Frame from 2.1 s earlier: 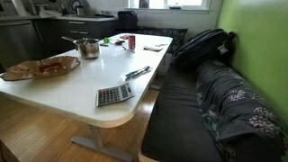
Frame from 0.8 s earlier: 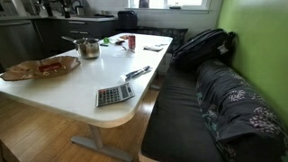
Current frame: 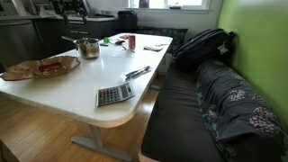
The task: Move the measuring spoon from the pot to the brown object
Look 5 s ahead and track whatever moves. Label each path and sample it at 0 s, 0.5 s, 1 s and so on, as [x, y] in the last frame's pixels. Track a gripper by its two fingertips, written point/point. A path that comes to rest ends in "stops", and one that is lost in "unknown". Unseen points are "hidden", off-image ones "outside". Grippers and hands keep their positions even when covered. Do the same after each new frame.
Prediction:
gripper: [86, 25]/[69, 25] [93, 30]/[79, 31] [93, 31]/[80, 32] [88, 39]/[73, 39] [90, 35]/[78, 37] [88, 30]/[76, 32] [87, 35]/[77, 37] [89, 37]/[82, 40] [91, 36]/[87, 40] [91, 38]/[89, 41] [88, 34]/[88, 34]

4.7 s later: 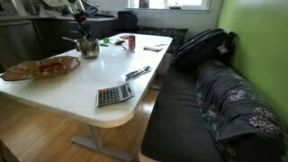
metal measuring spoon set: [86, 46] [86, 42] [88, 43] [90, 43] [92, 44] [92, 44] [92, 44] [92, 44] [92, 45] [91, 45] [84, 35]
gripper: [90, 37]/[89, 38] [86, 30]/[86, 30] [73, 15]/[73, 15] [85, 17]/[80, 18] [105, 28]/[95, 33] [97, 29]/[87, 33] [97, 30]/[86, 34] [101, 33]/[90, 36] [96, 37]/[91, 38] [92, 37]/[90, 37] [82, 26]/[80, 26]

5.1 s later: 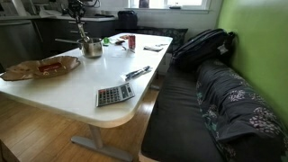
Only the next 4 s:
metal measuring spoon set: [83, 34] [66, 19] [55, 18] [51, 19] [40, 27] [25, 40] [14, 49] [25, 62] [33, 73]
gripper: [80, 23]/[78, 23] [64, 4]/[61, 5] outside outside [33, 10]/[30, 9] [26, 25]/[23, 24] [12, 37]/[9, 35] [13, 46]/[11, 44] [36, 48]/[29, 42]

